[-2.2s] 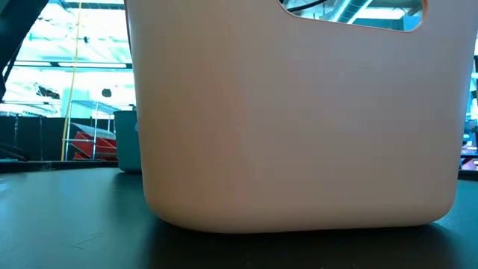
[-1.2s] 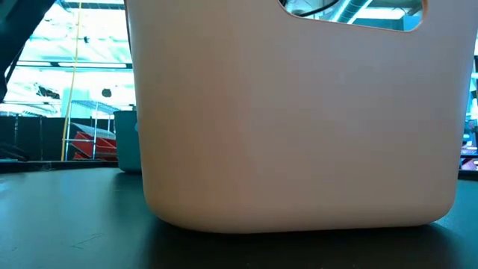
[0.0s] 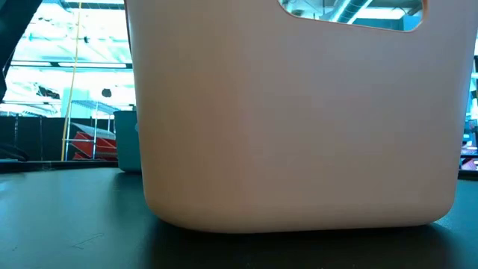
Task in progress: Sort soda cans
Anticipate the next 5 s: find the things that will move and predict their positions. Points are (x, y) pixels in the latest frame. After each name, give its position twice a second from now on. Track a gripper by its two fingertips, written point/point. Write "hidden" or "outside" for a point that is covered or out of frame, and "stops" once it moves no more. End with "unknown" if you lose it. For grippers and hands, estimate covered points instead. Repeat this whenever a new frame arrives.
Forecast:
orange plastic bin: (300, 97) (300, 97) (300, 97) (300, 97) (300, 97) (300, 97) (309, 98) (343, 103) (349, 104) (353, 105) (355, 105)
silver Celsius can: hidden hidden hidden hidden hidden (350, 2) (317, 11) hidden hidden hidden hidden

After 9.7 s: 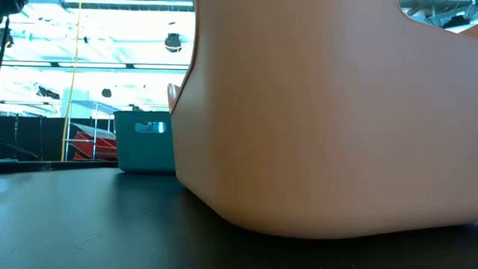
silver Celsius can: hidden hidden hidden hidden hidden hidden hidden (30, 0) (134, 0) hidden hidden

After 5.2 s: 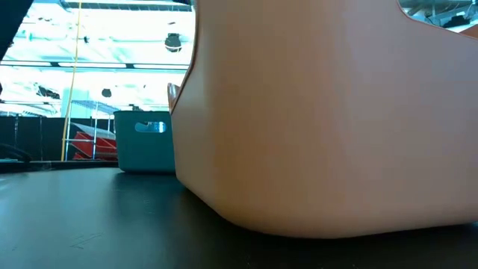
left gripper: (250, 41)/(224, 54) (258, 54)/(228, 67) (269, 51)/(233, 69) outside outside outside outside (114, 41)/(103, 41) (128, 60)/(117, 63) (147, 84)/(134, 91) (165, 107)/(152, 119)
right gripper: outside outside outside outside outside outside outside (381, 64)/(407, 60) (375, 70)/(397, 67) (367, 79)/(385, 75) (360, 88)/(372, 84)

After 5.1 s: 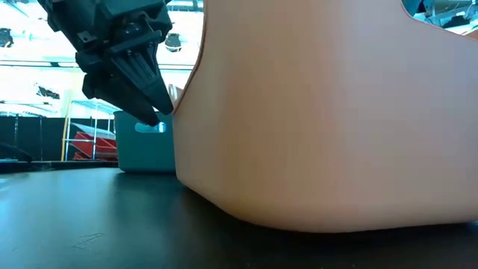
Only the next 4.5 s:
orange plastic bin: (364, 102) (388, 104) (412, 107) (439, 109) (467, 112) (477, 117) (477, 126) stops
silver Celsius can with orange label: hidden hidden (297, 101) (324, 102) (354, 103) (389, 100) (394, 99) (411, 100) stops
silver Celsius can: hidden hidden hidden hidden hidden (459, 91) (477, 105) stops
silver Celsius can: hidden hidden (261, 112) (290, 114) (322, 115) (350, 114) (367, 116) (376, 116) stops
left gripper: (169, 112)/(155, 124) (199, 104)/(183, 117) (224, 97)/(205, 112) (227, 95)/(209, 112) (229, 92)/(212, 111) (230, 90)/(212, 110) (229, 87)/(211, 109) (223, 81)/(206, 105) (199, 95)/(183, 117) (180, 102)/(167, 122)

